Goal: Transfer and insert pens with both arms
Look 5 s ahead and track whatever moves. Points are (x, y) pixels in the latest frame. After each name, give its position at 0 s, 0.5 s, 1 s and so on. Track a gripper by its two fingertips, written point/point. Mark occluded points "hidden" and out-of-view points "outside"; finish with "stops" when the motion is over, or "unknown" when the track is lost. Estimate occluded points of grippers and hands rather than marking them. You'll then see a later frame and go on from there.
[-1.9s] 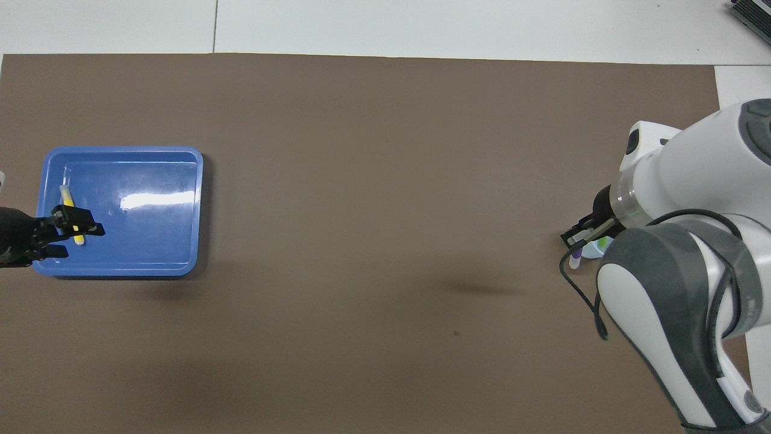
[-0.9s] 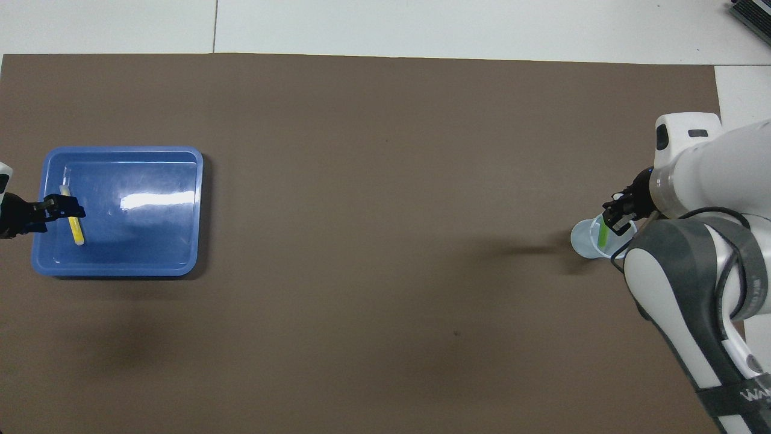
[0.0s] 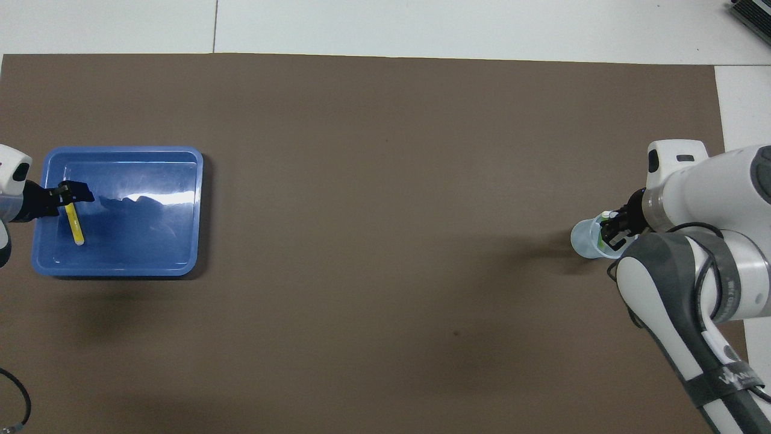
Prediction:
yellow pen: (72, 216) (72, 216) (77, 214) (83, 211) (90, 198) (97, 195) (132, 178) (184, 181) (226, 203) (252, 225) (268, 241)
robot's left gripper: (88, 196)/(54, 210) (84, 199)/(64, 207) (77, 200)/(70, 203) (83, 198)/(76, 201) (88, 183)/(81, 187) (96, 179)/(90, 186) (125, 166)/(122, 176) (176, 172)/(176, 183) (222, 204)/(223, 215) (249, 228)/(250, 239) (258, 238)/(259, 250)
robot's right gripper: (615, 217)/(606, 225) (633, 201)/(600, 236) (612, 203)/(574, 235) (537, 230)/(492, 238) (492, 245)/(445, 238) (463, 241)/(424, 221) (431, 241)/(399, 215) (420, 243)/(393, 212) (412, 244)/(388, 211) (370, 259)/(345, 223) (342, 265)/(313, 229)

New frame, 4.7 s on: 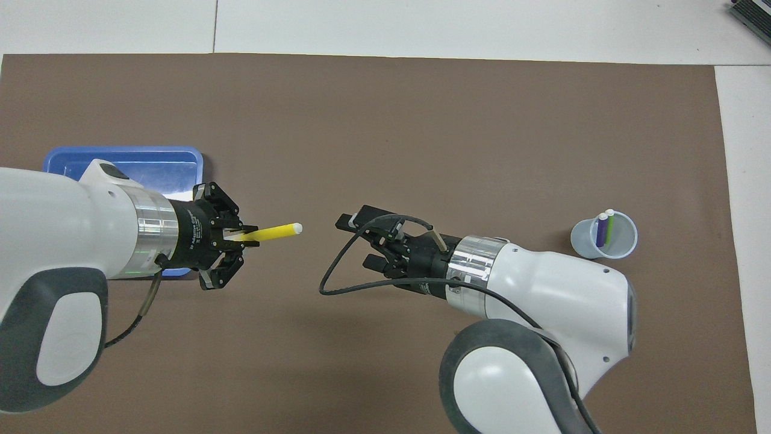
yellow pen: (264, 234) (271, 248) (270, 251) (270, 253) (270, 253) (270, 253) (270, 253) (270, 252) (303, 258) (400, 264) (516, 259)
robot's left gripper: (255, 234)/(256, 245) (259, 243)/(260, 254) (258, 245)/(259, 256) (259, 246)/(260, 258) (258, 247)/(259, 259) (258, 248)/(259, 259) (258, 248)/(259, 259) (256, 232)/(259, 268) (251, 218)/(255, 281) (235, 223)/(214, 281) (174, 240)/(130, 277)
robot's right gripper: (353, 262)/(327, 225) (335, 259)/(304, 222) (309, 262)/(274, 228) (295, 264)/(264, 236) (285, 256)/(269, 242) (282, 253)/(273, 245) (281, 252)/(274, 246) (283, 250)/(276, 244) (310, 255)/(302, 250) (398, 259)/(389, 259) (516, 252)/(507, 256)

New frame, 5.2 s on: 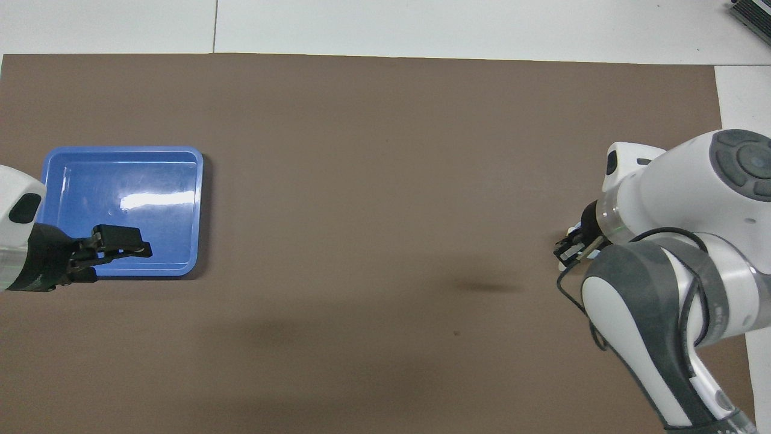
yellow pen: (581, 251) hidden (626, 229) (621, 231) (598, 236) stops
robot's left gripper: (145, 250)/(93, 274) (97, 252)/(36, 260) (74, 238)/(9, 246) (57, 224)/outside (50, 210)/outside (68, 193)/(1, 199) (84, 182)/(19, 186) (103, 167)/(38, 169) (91, 169)/(24, 171) (92, 170)/(24, 173) (92, 175)/(24, 177)
robot's right gripper: (574, 240)/(566, 246) (622, 228)/(616, 236) (626, 222)/(621, 229) (624, 224)/(618, 232) (636, 208)/(611, 240) (648, 219)/(613, 254) (663, 240)/(617, 265) (665, 237)/(617, 260) (651, 225)/(595, 239) (663, 209)/(607, 221) (666, 220)/(609, 228)

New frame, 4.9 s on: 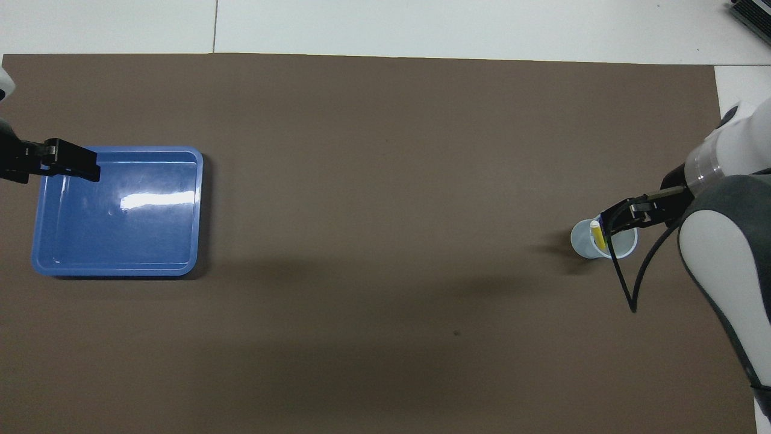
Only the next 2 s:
robot's right gripper: (666, 221)/(609, 230) (668, 219)/(610, 227) (673, 212)/(615, 219) (668, 211)/(610, 219) (692, 209)/(631, 216)

